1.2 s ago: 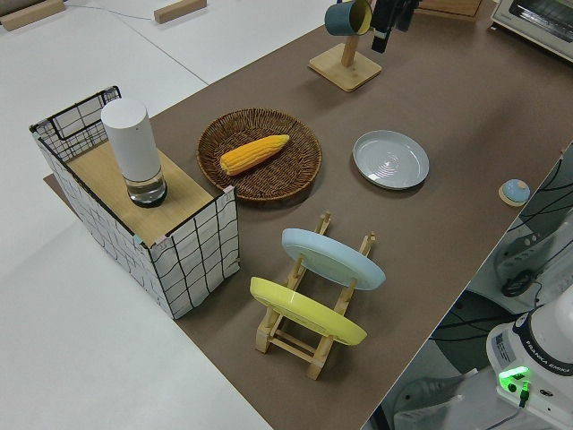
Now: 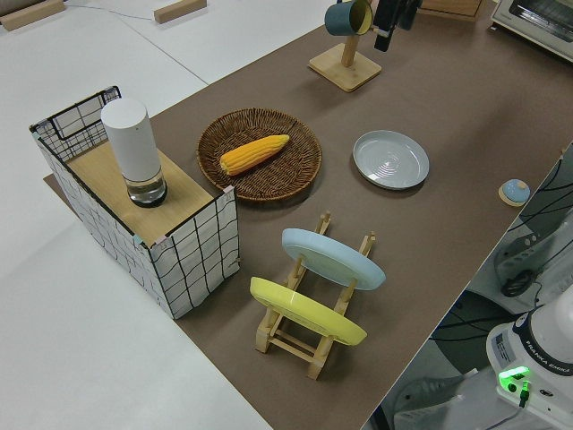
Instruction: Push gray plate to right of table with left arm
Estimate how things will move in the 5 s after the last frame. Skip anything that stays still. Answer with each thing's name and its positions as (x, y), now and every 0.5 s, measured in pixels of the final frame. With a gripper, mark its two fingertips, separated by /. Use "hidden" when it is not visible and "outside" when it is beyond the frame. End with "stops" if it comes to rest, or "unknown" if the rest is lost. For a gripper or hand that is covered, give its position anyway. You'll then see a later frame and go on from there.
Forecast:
gray plate: (390, 159) (390, 159) (390, 159) (390, 159) (390, 159) (390, 159) (390, 159) (394, 156) (406, 147) (418, 138) (430, 128)
black robot gripper: (380, 50)/(382, 47) (377, 54)/(380, 51) (373, 87)/(376, 84) (369, 122)/(371, 120) (364, 158)/(367, 155) (366, 182)/(369, 180) (368, 197)/(371, 194) (375, 192)/(378, 190) (391, 179)/(393, 176) (406, 165)/(409, 162) (420, 153)/(423, 150)

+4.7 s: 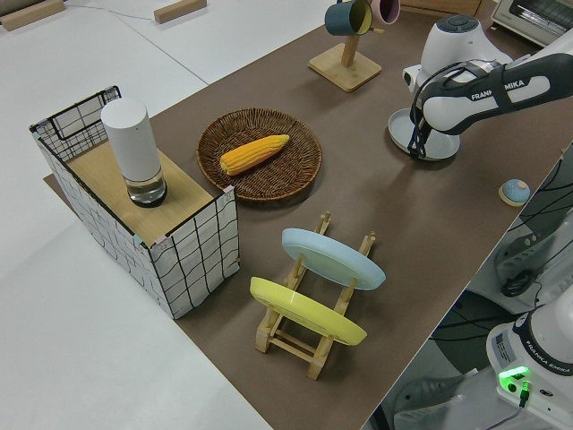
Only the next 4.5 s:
gray plate: (424, 133) (435, 122) (445, 113) (453, 105) (462, 96) stops
black robot gripper: (414, 159)/(416, 156) (426, 147)/(429, 145) (436, 139)/(439, 136) (445, 130)/(447, 128) (454, 122)/(456, 119) (453, 125)/(455, 123) (424, 124)/(426, 121) (388, 120)/(390, 118) (365, 104)/(367, 102) (362, 81)/(364, 79)

